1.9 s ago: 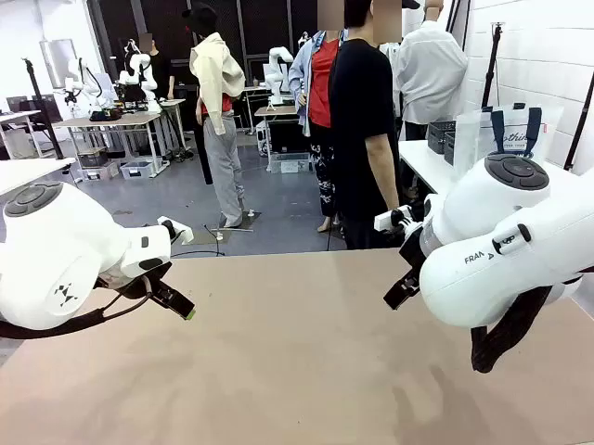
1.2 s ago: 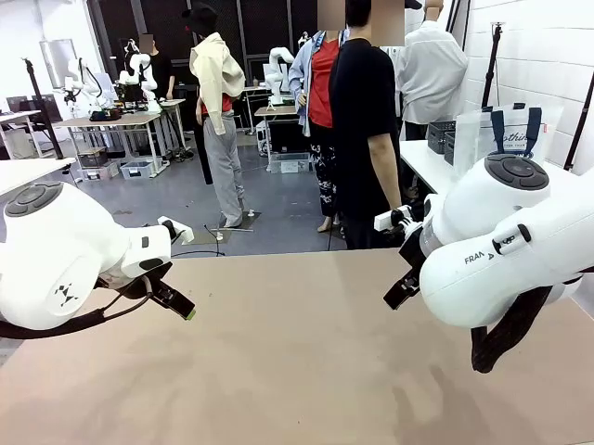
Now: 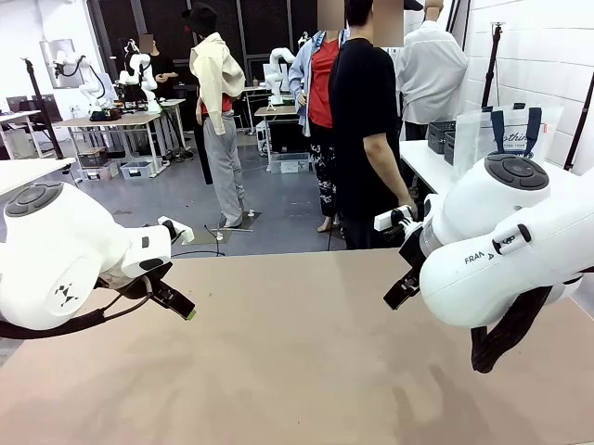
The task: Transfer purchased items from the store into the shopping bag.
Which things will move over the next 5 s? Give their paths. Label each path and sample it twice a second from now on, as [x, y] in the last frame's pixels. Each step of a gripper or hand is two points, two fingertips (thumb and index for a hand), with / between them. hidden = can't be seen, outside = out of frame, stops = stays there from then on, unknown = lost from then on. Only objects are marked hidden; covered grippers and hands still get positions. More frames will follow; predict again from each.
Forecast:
translucent shopping bag with navy handles: [505, 151] [505, 151] [500, 151] [488, 152] [459, 155] [418, 159] [368, 181] [332, 220] [308, 256] [303, 277] [302, 278]
hand on the left: [418, 214]/[415, 225] [446, 176]/[446, 184] [459, 154]/[461, 159] [449, 155]/[451, 161] [422, 157]/[424, 165] [383, 160]/[384, 168] [338, 172]/[341, 181] [308, 197]/[309, 214] [286, 218]/[285, 242] [277, 228]/[277, 254] [283, 222]/[283, 243]
hand on the right: outside outside outside outside outside outside outside outside [343, 238]/[348, 270] [341, 238]/[349, 283] [369, 216]/[373, 241]

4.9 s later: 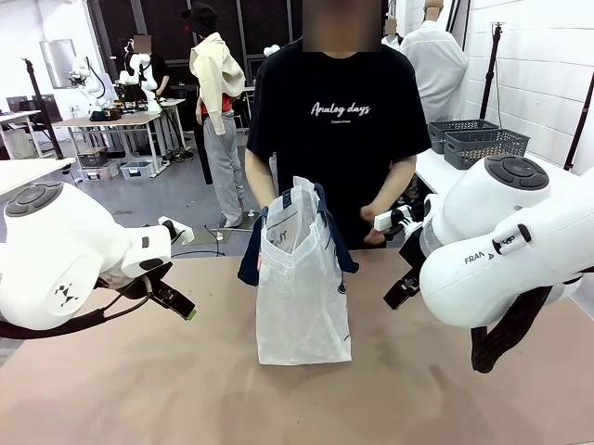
dark gray plastic basket: [485, 148] [485, 148] [485, 148] [485, 148] [485, 148] [485, 148] [485, 148] [485, 148] [483, 149] [473, 151] [464, 150]
hand on the left: [280, 222]/[281, 245] [293, 219]/[292, 238] [339, 219]/[337, 232] [371, 212]/[371, 221] [394, 192]/[396, 201] [425, 177]/[423, 188] [440, 169]/[435, 181] [448, 165]/[442, 179] [453, 155]/[452, 169] [446, 155]/[446, 167] [437, 148]/[438, 161]
hand on the right: [363, 212]/[366, 240] [394, 229]/[402, 244] [378, 200]/[383, 210] [368, 183]/[371, 190] outside outside [453, 137]/[453, 153] [456, 137]/[454, 153] [452, 138]/[455, 148] outside outside
robot's left gripper: [191, 317]/[162, 299] [191, 317]/[162, 299] [191, 317]/[162, 299] [191, 317]/[162, 299] [191, 317]/[162, 299] [191, 317]/[162, 299] [191, 317]/[162, 299] [191, 317]/[162, 299] [201, 326]/[171, 309] [237, 261]/[200, 252] [251, 215]/[213, 206]
robot's right gripper: [421, 284]/[390, 306] [421, 284]/[390, 306] [421, 284]/[390, 306] [421, 284]/[390, 306] [421, 284]/[390, 306] [421, 284]/[390, 306] [421, 284]/[390, 306] [421, 284]/[390, 306] [419, 282]/[387, 304] [416, 216]/[377, 228] [397, 164]/[356, 174]

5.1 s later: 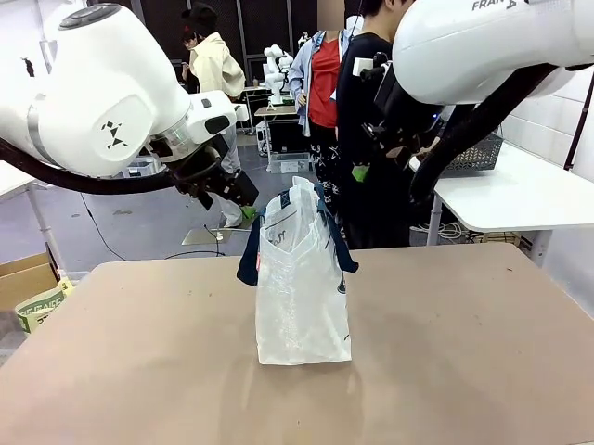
translucent shopping bag with navy handles: [302, 278] [302, 278] [302, 278] [302, 278] [302, 278] [301, 278] [291, 278] stops
dark gray plastic basket: [462, 150] [467, 148] [473, 157] [482, 159] [484, 164] [482, 164] [484, 171] [456, 221] [455, 243] [453, 266] [453, 275]
brown spiral notebook: hidden [467, 153] [473, 162] [481, 166] [483, 171] [481, 171] [482, 176] [453, 228] [449, 250] [446, 271] [446, 277]
hand on the left: [435, 146]/[436, 159] [445, 146]/[450, 156] [449, 151]/[456, 162] [453, 152]/[460, 164] [456, 156]/[463, 167] [455, 157]/[463, 168] [439, 159]/[446, 172] [394, 192]/[398, 209] [393, 205]/[392, 227] [391, 218]/[385, 245] [393, 218]/[391, 232]
hand on the right: outside outside [432, 136]/[436, 144] [438, 138]/[443, 146] [442, 141]/[446, 149] [440, 142]/[445, 150] [436, 146]/[440, 158] [415, 177]/[424, 193] [415, 192]/[423, 210] [416, 206]/[421, 227] [424, 189]/[420, 205]
robot's left gripper: [251, 215]/[213, 207] [261, 207]/[221, 206] [274, 202]/[233, 205] [278, 210]/[236, 214] [281, 222]/[241, 227] [275, 230]/[251, 233] [263, 232]/[260, 232] [230, 229]/[229, 229] [206, 226]/[205, 226] [209, 239]/[208, 239] [210, 242]/[209, 242]
robot's right gripper: [399, 168]/[358, 177] [378, 175]/[337, 176] [351, 174]/[310, 172] [341, 203]/[300, 199] [336, 215]/[296, 211] [327, 220]/[303, 218] [320, 227]/[316, 227] [339, 223]/[339, 223] [356, 222]/[356, 222] [358, 226]/[357, 226] [358, 230]/[358, 230]

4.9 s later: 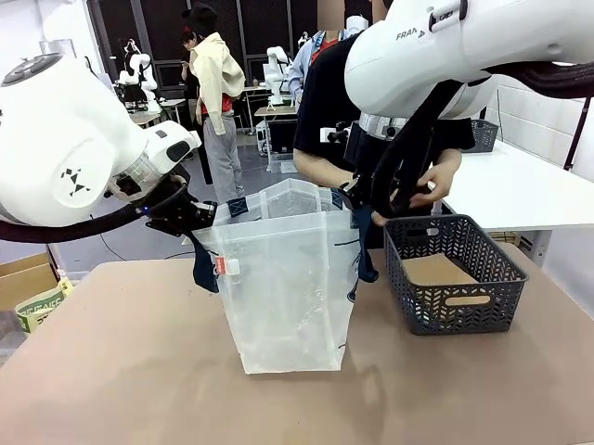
brown spiral notebook: [445, 280] [454, 265] [471, 249] [480, 249] [479, 256] [477, 254] [476, 247] [469, 217] [432, 175] [383, 160] [349, 157]
yellow utility knife: hidden hidden hidden hidden hidden [446, 286] [448, 255] [448, 223] hidden [309, 250] [303, 343]
black stapler: hidden hidden hidden [449, 275] [449, 275] [446, 269] [437, 240] [429, 212] hidden [292, 203] [283, 281]
hand on the left: [388, 212]/[385, 224] [415, 243]/[414, 261] [441, 271]/[432, 286] [454, 274]/[440, 287] [458, 265]/[444, 286] [454, 250]/[438, 283] [440, 220]/[430, 258] [409, 185]/[408, 212] [339, 143]/[335, 173] [299, 183]/[289, 219] [293, 258]/[278, 288]
hand on the right: [419, 183]/[411, 202] [444, 214]/[454, 219] [469, 225]/[485, 217] [477, 224]/[489, 215] [474, 232]/[486, 225] [473, 230]/[486, 224] [475, 223]/[488, 216] [471, 197]/[484, 189] [442, 167]/[452, 168] [396, 159]/[403, 168] [360, 153]/[367, 165]

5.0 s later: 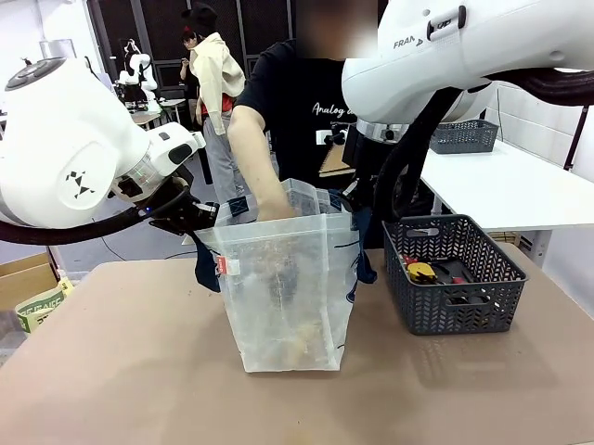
brown spiral notebook: [349, 157] [306, 141] [280, 195] [285, 242] [290, 289] [294, 326] stops
black stapler: [283, 281] [281, 342] [281, 342] hidden hidden hidden hidden hidden hidden hidden hidden
yellow tape measure: [420, 273] [420, 273] [420, 273] [420, 273] [420, 273] [420, 273] [420, 273] [422, 276] [390, 261] [336, 233] [282, 204]
black and yellow hand tool: [455, 288] [455, 288] [455, 288] [455, 288] [455, 288] [455, 288] [460, 288] [466, 262] [433, 235] [372, 219] [312, 204]
hand on the left: [293, 258]/[278, 288] [257, 150]/[263, 182] [254, 175]/[239, 193] [312, 185]/[299, 203] [370, 196]/[360, 213] [421, 222]/[412, 237] [436, 258]/[425, 268] [442, 264]/[433, 276] [409, 253]/[397, 265] [349, 228]/[333, 239] [289, 202]/[270, 213]
hand on the right: [360, 153]/[367, 165] [332, 135]/[337, 148] [327, 182]/[329, 168] [368, 218]/[383, 209] [409, 254]/[436, 251] [442, 284]/[475, 287] [448, 284]/[473, 290] [453, 255]/[480, 264] [419, 224]/[445, 240] [361, 204]/[385, 226] [304, 184]/[325, 213]

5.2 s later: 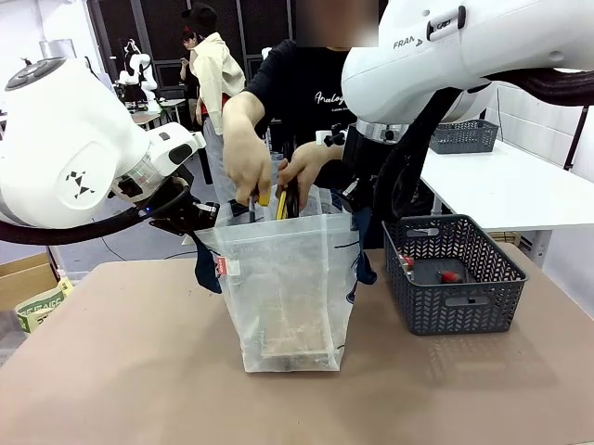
small red item: [450, 277] [450, 277] [450, 277] [450, 277] [450, 277] [450, 279] [446, 279] [435, 245] [395, 254] [336, 298] [277, 341]
hand on the left: [265, 192]/[244, 202] [287, 170]/[273, 183] [310, 148]/[301, 163] [345, 151]/[340, 168] [426, 257]/[419, 272] [429, 265]/[418, 278] [429, 269]/[417, 280] [385, 205]/[380, 218] [344, 161]/[342, 177] [310, 141]/[309, 160] [277, 121]/[277, 144]
hand on the right: [281, 176]/[301, 208] [334, 188]/[353, 214] [387, 201]/[406, 220] [432, 221]/[452, 235] [445, 275]/[471, 281] [445, 277]/[468, 283] [441, 279]/[458, 284] [430, 244]/[445, 258] [397, 203]/[408, 221] [351, 162]/[352, 181] [304, 121]/[297, 142]

